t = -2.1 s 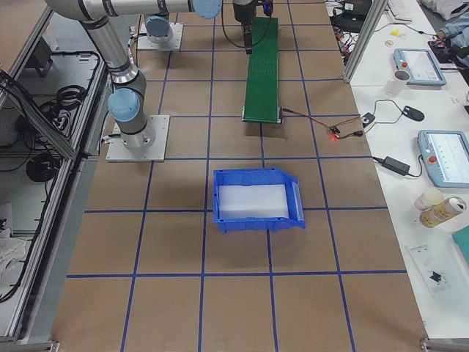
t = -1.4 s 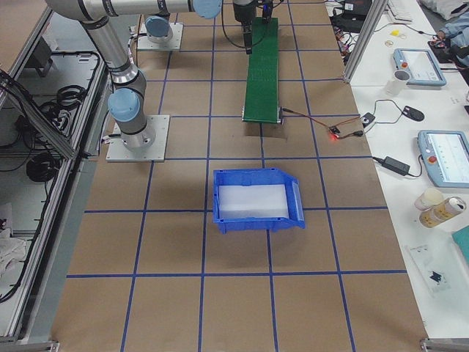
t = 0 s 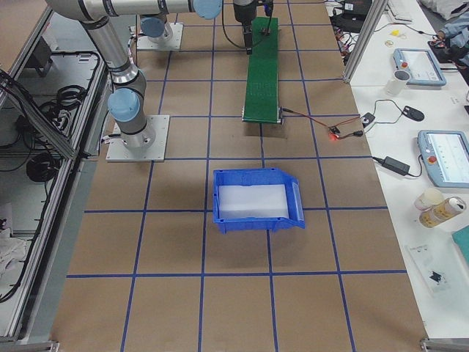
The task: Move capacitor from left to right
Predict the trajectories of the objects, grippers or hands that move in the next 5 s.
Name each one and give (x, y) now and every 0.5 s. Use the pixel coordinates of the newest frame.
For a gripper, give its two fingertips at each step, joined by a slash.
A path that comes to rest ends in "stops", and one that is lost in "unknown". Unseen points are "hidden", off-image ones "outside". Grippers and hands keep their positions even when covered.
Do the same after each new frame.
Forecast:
small dark cylindrical capacitor: (265, 31) hidden hidden hidden hidden hidden hidden hidden (265, 98) (264, 95) (263, 93)
left gripper: (249, 54)/(249, 51) (252, 67)/(252, 63) (256, 79)/(256, 75) (261, 90)/(261, 86) (265, 99)/(265, 94) (266, 100)/(266, 95) (266, 101)/(266, 96) (266, 102)/(266, 97) (265, 102)/(265, 96) (264, 99)/(264, 94) (263, 96)/(263, 91)

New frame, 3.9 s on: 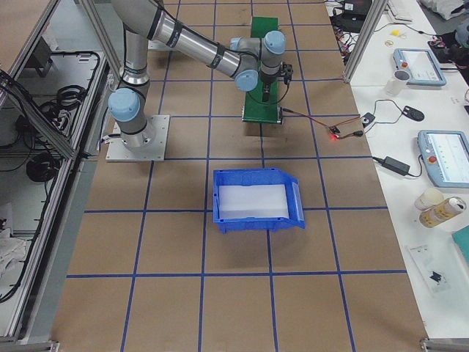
small dark cylindrical capacitor: (265, 98) (264, 96) (263, 93) (264, 93) (268, 101) (273, 109) (271, 140) (266, 183) (265, 204) (262, 205) (260, 206)
left gripper: (265, 102)/(265, 97) (264, 99)/(264, 94) (263, 96)/(263, 91) (264, 96)/(264, 92) (268, 104)/(268, 100) (273, 112)/(273, 107) (271, 144)/(270, 139) (267, 186)/(265, 181) (268, 194)/(266, 189) (271, 163)/(269, 157) (273, 131)/(272, 126)

